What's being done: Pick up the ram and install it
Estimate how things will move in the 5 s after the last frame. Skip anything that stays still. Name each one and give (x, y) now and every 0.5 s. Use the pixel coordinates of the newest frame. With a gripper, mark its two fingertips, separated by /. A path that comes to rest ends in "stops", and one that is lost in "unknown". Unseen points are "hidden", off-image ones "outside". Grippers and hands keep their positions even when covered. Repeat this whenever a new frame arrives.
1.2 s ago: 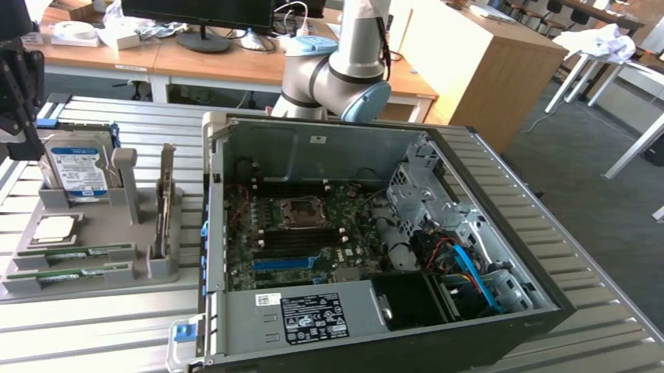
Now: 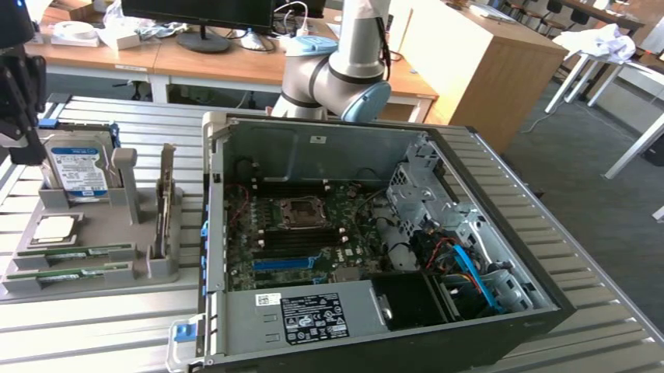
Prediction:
gripper: (35, 161)/(34, 161) (36, 164)/(36, 165) (36, 165)/(36, 165) (38, 164)/(35, 167) (40, 160)/(32, 171) (41, 160)/(32, 171) (41, 160)/(32, 171) (44, 160)/(35, 172) (44, 160)/(36, 171) (46, 164)/(38, 175) (47, 165)/(39, 177)

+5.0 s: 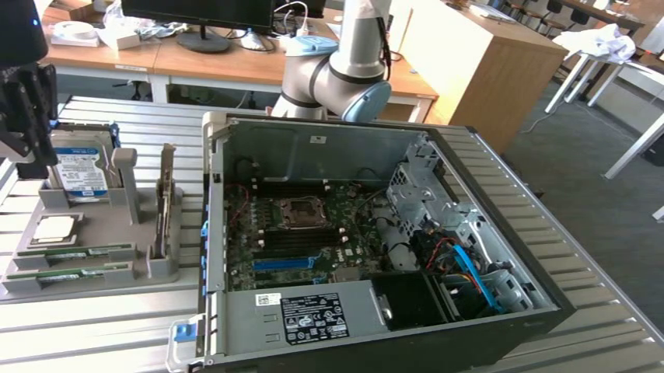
gripper: (47, 165)/(39, 177) (48, 163)/(41, 174) (50, 167)/(42, 178) (51, 171)/(44, 182) (53, 175)/(45, 186) (54, 178)/(47, 190) (55, 182)/(48, 193) (56, 185)/(50, 197) (57, 188)/(51, 199) (58, 190)/(52, 202) (60, 193)/(53, 205)

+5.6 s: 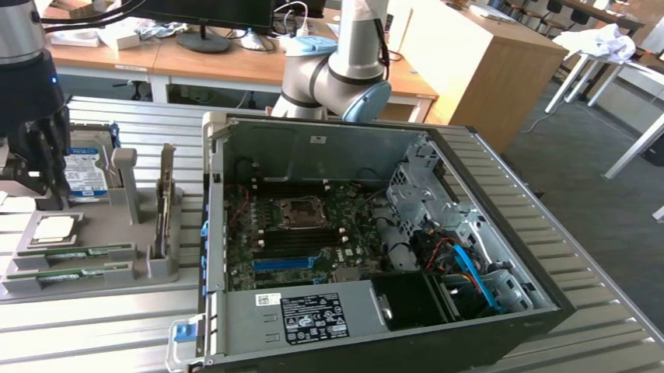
gripper: (61, 196)/(54, 208) (62, 199)/(55, 210) (62, 201)/(56, 213) (64, 204)/(57, 216) (65, 207)/(59, 219) (66, 210)/(60, 222) (67, 213)/(61, 225) (68, 217)/(62, 228) (70, 220)/(64, 232) (71, 223)/(65, 234) (71, 225)/(66, 237)

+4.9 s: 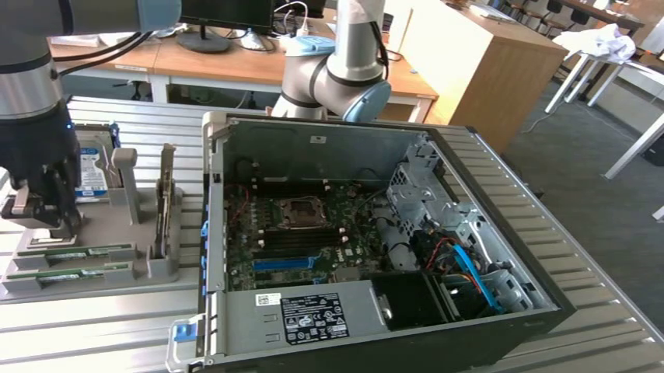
gripper: (71, 225)/(66, 236) (72, 227)/(67, 239) (73, 229)/(68, 241) (74, 232)/(69, 244) (75, 234)/(70, 246) (75, 234)/(70, 246) (74, 236)/(69, 248) stops

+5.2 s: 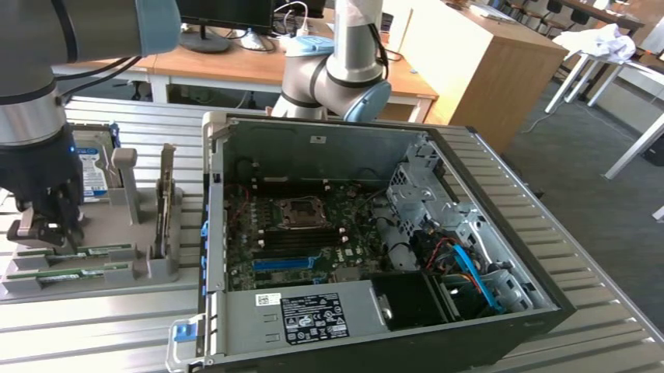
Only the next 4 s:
gripper: (74, 241)/(69, 253) (75, 243)/(69, 255) (76, 245)/(70, 257) (76, 248)/(71, 259) (77, 250)/(72, 262) stops

